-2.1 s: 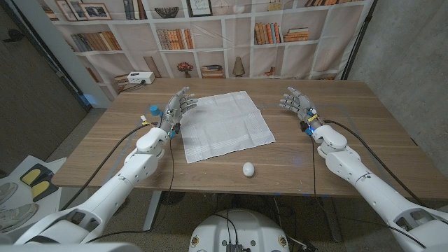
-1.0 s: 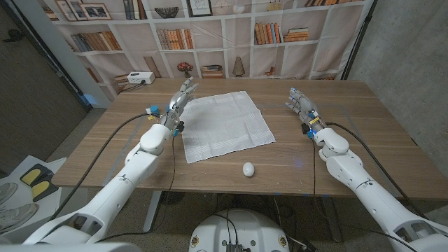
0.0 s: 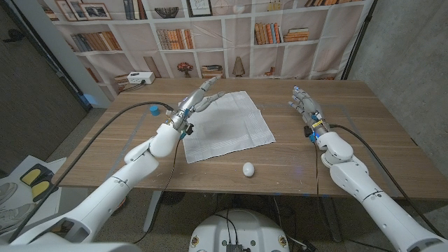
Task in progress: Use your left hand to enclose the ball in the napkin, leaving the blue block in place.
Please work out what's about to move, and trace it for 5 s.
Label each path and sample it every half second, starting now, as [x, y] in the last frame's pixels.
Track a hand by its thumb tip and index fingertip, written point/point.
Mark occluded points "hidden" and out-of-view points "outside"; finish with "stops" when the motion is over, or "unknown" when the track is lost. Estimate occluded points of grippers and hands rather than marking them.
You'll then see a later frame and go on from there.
left robot hand: [225, 92]/[220, 76] [239, 103]/[238, 83] [250, 117]/[252, 94] [258, 132]/[264, 106] [261, 145]/[271, 120] [260, 157]/[277, 135] [255, 164]/[274, 143] [250, 169]/[271, 151] [243, 172]/[269, 160] [238, 172]/[265, 165] [235, 174]/[261, 173]
right robot hand: [289, 103]/[295, 87] [292, 103]/[298, 87] [293, 104]/[300, 88] [294, 105]/[302, 89] [297, 106]/[305, 91] [299, 107]/[308, 92] [300, 109]/[309, 94] [300, 111]/[310, 96] [300, 113]/[310, 99] [301, 116]/[311, 102] [301, 118]/[311, 104]

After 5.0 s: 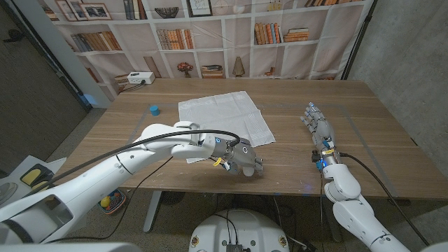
white egg-shaped ball: [249, 169] [248, 171] [246, 167] [244, 162] [242, 156] [239, 142] [235, 128] [230, 118] [223, 115] [214, 115] [213, 116]
left robot hand: [235, 174]/[261, 173] [237, 175]/[258, 178] [237, 171]/[256, 174] [236, 166]/[254, 167] [236, 160]/[251, 160] [233, 146]/[247, 145] [230, 132]/[243, 131] [225, 123]/[238, 120] [217, 120]/[230, 116] [210, 120]/[225, 115] [209, 120]/[223, 116]
right robot hand: [301, 118]/[311, 104] [300, 118]/[310, 103] [299, 117]/[309, 102] [298, 116]/[308, 102] [298, 115]/[307, 101] [293, 110]/[301, 94] [288, 104]/[296, 88] [282, 97]/[289, 81] [275, 91]/[279, 74] [272, 91]/[276, 74] [272, 92]/[276, 76]

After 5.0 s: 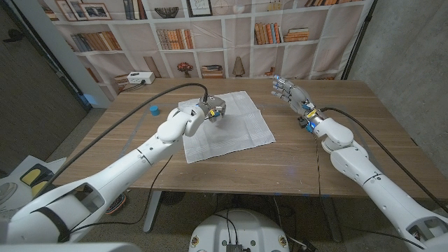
white egg-shaped ball: [213, 116] [218, 120] [221, 119] [222, 120] [222, 120] [222, 120] hidden hidden hidden hidden hidden
left robot hand: [209, 120]/[223, 116] [214, 124]/[226, 118] [215, 124]/[231, 115] [223, 124]/[231, 107] [236, 124]/[245, 108] [250, 124]/[259, 110] [258, 132]/[268, 118] [263, 138]/[274, 125] [264, 142]/[274, 129] [262, 142]/[272, 132] [264, 139]/[270, 133]

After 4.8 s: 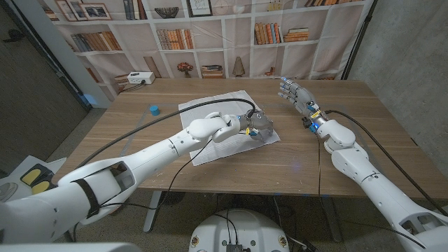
white paper napkin: [226, 127] [224, 126] [223, 126] [221, 124] [216, 123] [212, 122] [210, 122] stops
left robot hand: [265, 140]/[271, 134] [263, 137]/[268, 132] [261, 133]/[265, 129] [258, 125]/[262, 122] [249, 113]/[252, 109] [232, 109]/[234, 104] [218, 110]/[219, 104] [210, 116]/[210, 109] [209, 120]/[204, 104] [203, 110]/[195, 95] [200, 102]/[189, 86]
right robot hand: [279, 94]/[283, 78] [279, 94]/[283, 78] [279, 93]/[282, 78] [278, 93]/[282, 77] [276, 91]/[280, 76] [272, 90]/[276, 75] [270, 89]/[272, 74] [268, 89]/[270, 74] [267, 88]/[268, 74] stops

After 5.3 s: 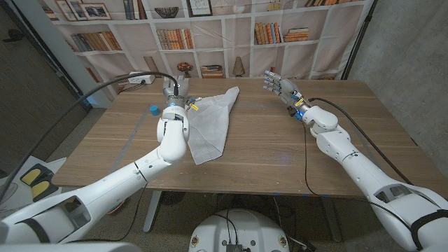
white paper napkin: [208, 123] [208, 123] [208, 123] [208, 123] [207, 123] [206, 122] [205, 121] [205, 121] [211, 120] [216, 115] [222, 115]
left robot hand: [200, 99]/[189, 78] [197, 102]/[185, 81] [193, 102]/[176, 83] [192, 102]/[176, 88] [191, 103]/[177, 92] [192, 103]/[179, 95] [193, 104]/[181, 97] [195, 106]/[184, 99] [202, 106]/[195, 97] [216, 99]/[211, 91] [225, 95]/[223, 87]
right robot hand: [264, 87]/[265, 72] [266, 90]/[268, 74] [266, 90]/[269, 74] [266, 91]/[269, 75] [266, 91]/[269, 75] [266, 91]/[269, 75] [267, 91]/[269, 75] [267, 91]/[270, 76] [269, 92]/[272, 76] [270, 92]/[274, 77] [272, 92]/[275, 77]

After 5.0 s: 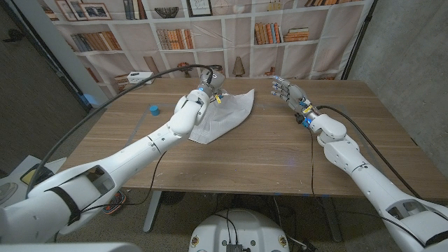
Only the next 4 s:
white paper napkin: [222, 115] [236, 112] [243, 114] [246, 116] stops
left robot hand: [225, 95]/[223, 87] [239, 103]/[242, 90] [250, 116]/[259, 99] [257, 120]/[268, 105] [261, 121]/[273, 107] [264, 121]/[277, 109] [266, 120]/[280, 107] [259, 117]/[269, 100] [252, 117]/[259, 98]

